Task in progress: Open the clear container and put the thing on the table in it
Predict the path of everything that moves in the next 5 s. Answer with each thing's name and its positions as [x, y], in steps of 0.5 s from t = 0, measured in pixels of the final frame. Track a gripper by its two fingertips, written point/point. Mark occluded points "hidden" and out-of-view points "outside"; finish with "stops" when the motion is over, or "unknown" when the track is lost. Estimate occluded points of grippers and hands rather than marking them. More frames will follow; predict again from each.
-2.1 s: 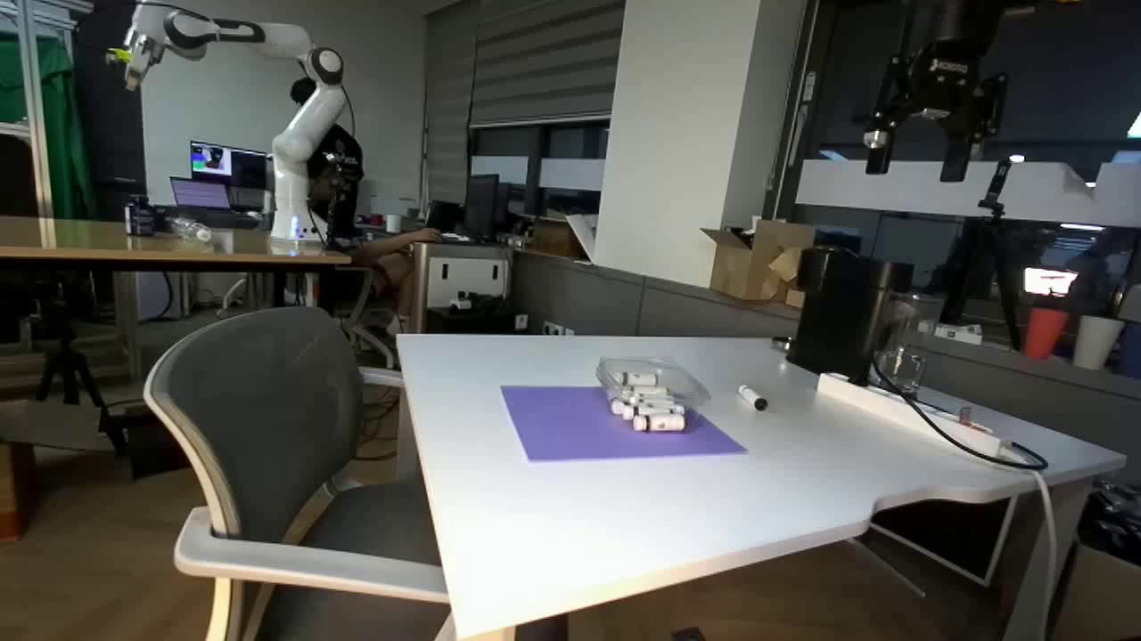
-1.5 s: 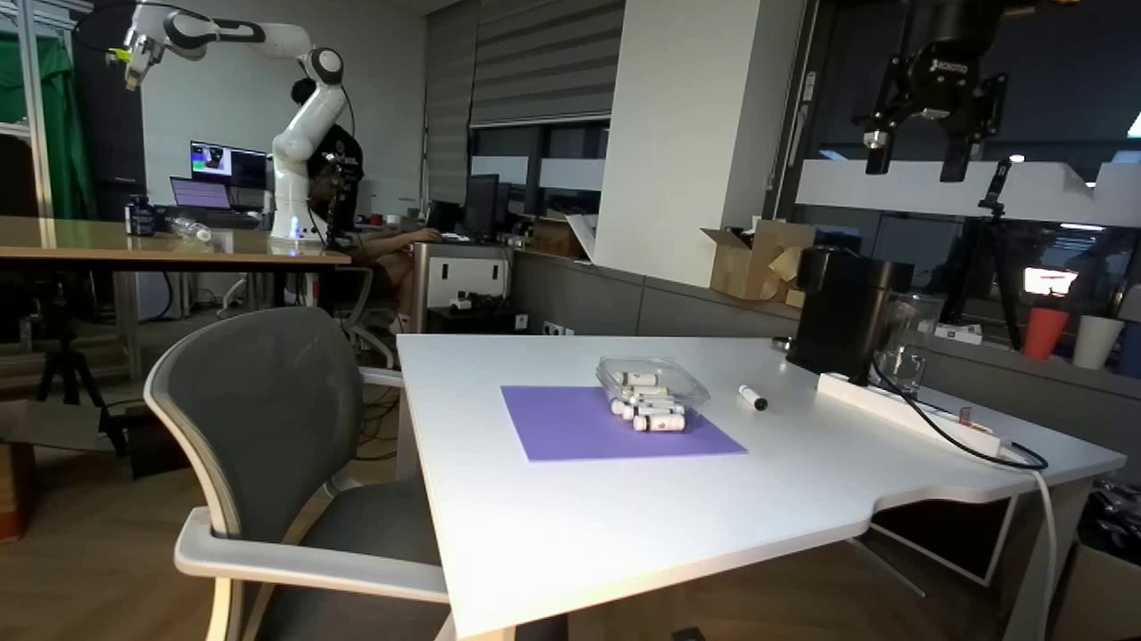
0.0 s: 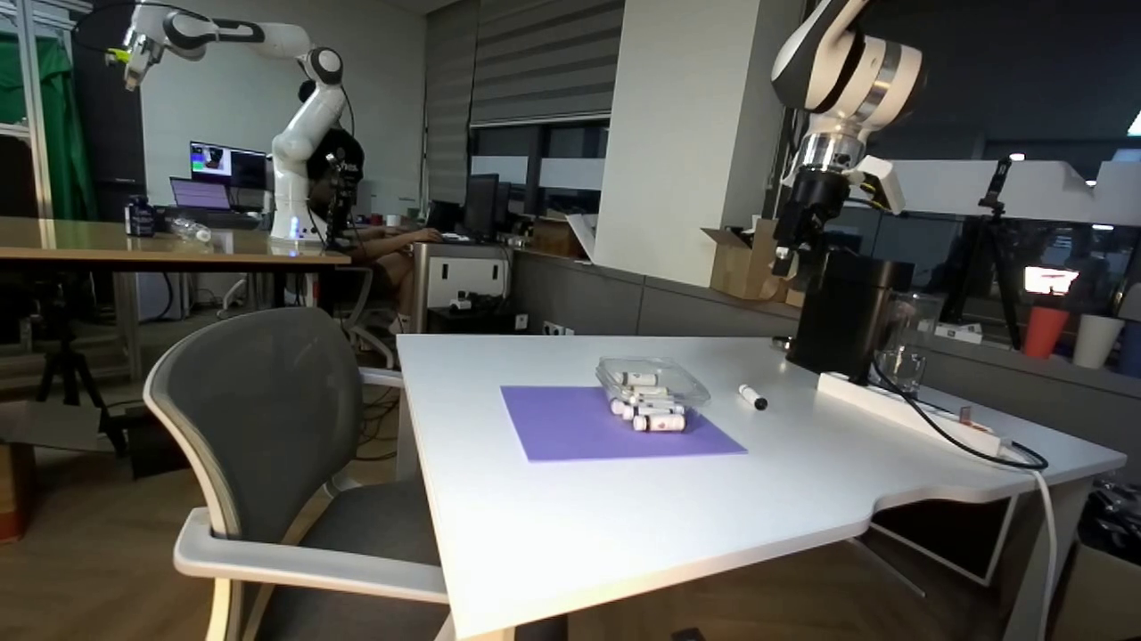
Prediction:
clear plastic container lid: [653, 377] [653, 377] [653, 377] [653, 377] [653, 377] [653, 377] [653, 377] [653, 376] [653, 373] [650, 367] [639, 351]
gripper: [798, 291]/[780, 277] [796, 290]/[778, 276] [785, 291]/[773, 281] [731, 323]/[725, 318] [682, 346]/[675, 341] [667, 351]/[657, 340] [670, 352]/[657, 336] [669, 362]/[655, 344] [669, 362]/[655, 341] [672, 351]/[659, 326] [676, 334]/[673, 296]

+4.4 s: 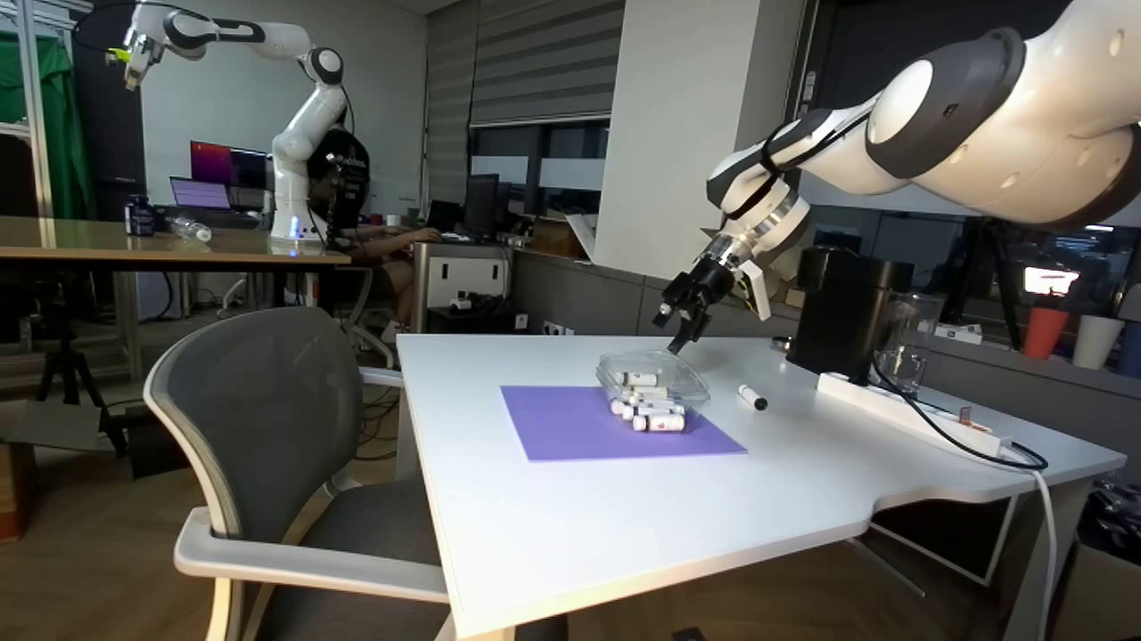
clear plastic container lid: [653, 370] [642, 354] [631, 337] [566, 385] [546, 397] stops
gripper: [671, 352]/[657, 329] [677, 339]/[672, 302] [652, 308]/[655, 269] [585, 311]/[595, 273] [605, 320]/[609, 294] [703, 330]/[697, 313] [723, 357]/[703, 345] [734, 357]/[703, 349] [768, 373]/[729, 366] [787, 388]/[740, 380] [786, 389]/[739, 380]

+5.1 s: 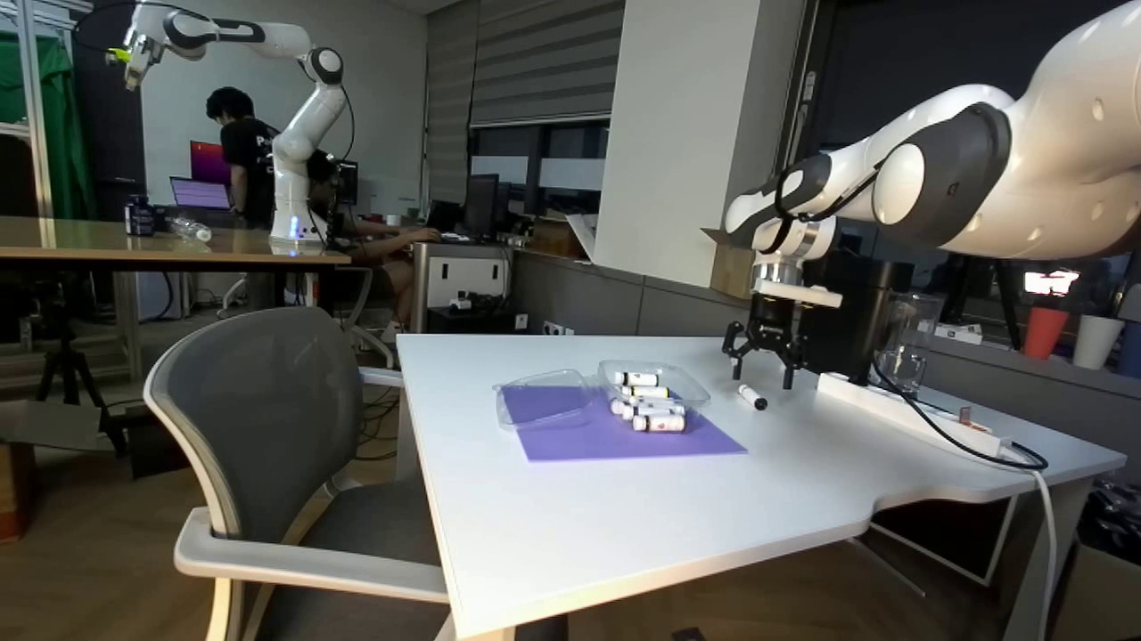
small white tube with black cap: [752, 397] [752, 397] [752, 397] [752, 397] [751, 397] [745, 395] [729, 382] [703, 358] [685, 341] [677, 324] [676, 320]
gripper: [785, 389]/[739, 380] [782, 389]/[737, 379] [778, 388]/[734, 378] [770, 390]/[728, 381] [761, 395]/[728, 388] [747, 398]/[735, 395] [733, 386]/[722, 384] [694, 358]/[686, 359] [675, 338]/[672, 341] [667, 323]/[668, 327] [666, 323]/[668, 326]

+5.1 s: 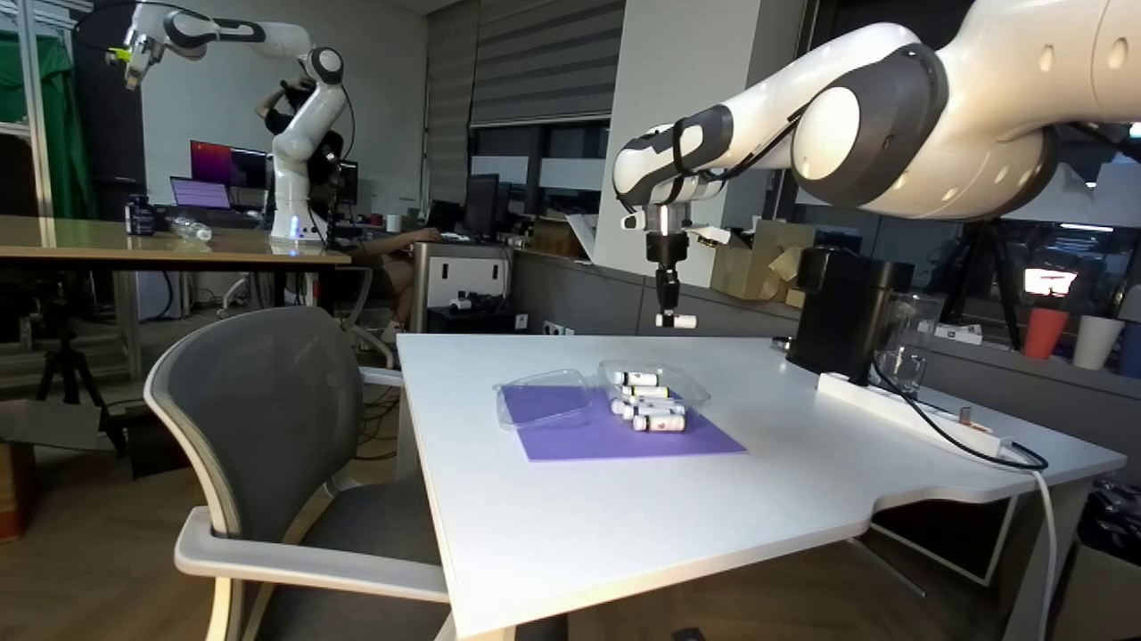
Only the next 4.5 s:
small white tube with black cap: [676, 320] [660, 323] [643, 324] [632, 326] [632, 329] [633, 332] [634, 335] [632, 351] [628, 374] [626, 386]
gripper: [666, 323]/[668, 326] [658, 325]/[661, 329] [629, 325]/[632, 329] [620, 327]/[624, 331] [620, 329]/[625, 334] [622, 332]/[627, 336] [621, 332]/[628, 334] [624, 354]/[633, 355] [620, 370]/[634, 369] [605, 336]/[630, 342]

